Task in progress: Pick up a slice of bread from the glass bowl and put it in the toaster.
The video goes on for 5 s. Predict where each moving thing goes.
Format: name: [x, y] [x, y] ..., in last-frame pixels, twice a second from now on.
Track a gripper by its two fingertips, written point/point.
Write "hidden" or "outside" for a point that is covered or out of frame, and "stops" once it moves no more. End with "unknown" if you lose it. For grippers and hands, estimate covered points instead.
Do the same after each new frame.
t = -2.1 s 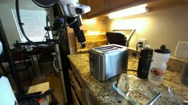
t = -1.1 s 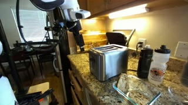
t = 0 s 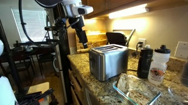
gripper: [86, 48]/[82, 43] [90, 48]/[87, 43] [94, 50]/[91, 45] [96, 51]/[94, 45] [96, 51]/[93, 46] [94, 50]/[92, 45] [94, 51]/[94, 46] [97, 54]/[97, 49] [103, 60]/[103, 53] [111, 64]/[108, 56] [113, 66]/[108, 58]

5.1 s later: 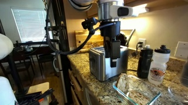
slice of bread: [123, 83] [123, 83] [123, 83] [123, 83] [123, 83] [123, 83] [123, 83] [123, 83] [123, 83] [123, 80] [123, 76]
gripper: [113, 67]/[108, 58] [114, 68]/[106, 61] [113, 68]/[105, 61] [119, 73]/[109, 66] [121, 77]/[112, 69] [123, 79]/[113, 71] [126, 80]/[116, 72] [129, 83]/[118, 74] [129, 85]/[120, 76] [127, 84]/[123, 80] [126, 80]/[125, 79]

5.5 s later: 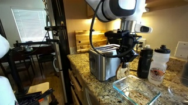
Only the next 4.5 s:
slice of bread: [123, 72] [121, 63] [119, 57] [118, 52] [116, 46] [115, 43] [113, 41] [111, 41] [109, 41] [108, 42]
gripper: [124, 68]/[122, 67] [120, 60]/[119, 59] [119, 52]/[117, 51] [118, 46]/[116, 46] [116, 43]/[115, 43] [115, 40]/[113, 40] [112, 38]/[110, 38] [110, 38]/[108, 38] [108, 38]/[107, 38] [108, 40]/[106, 40]

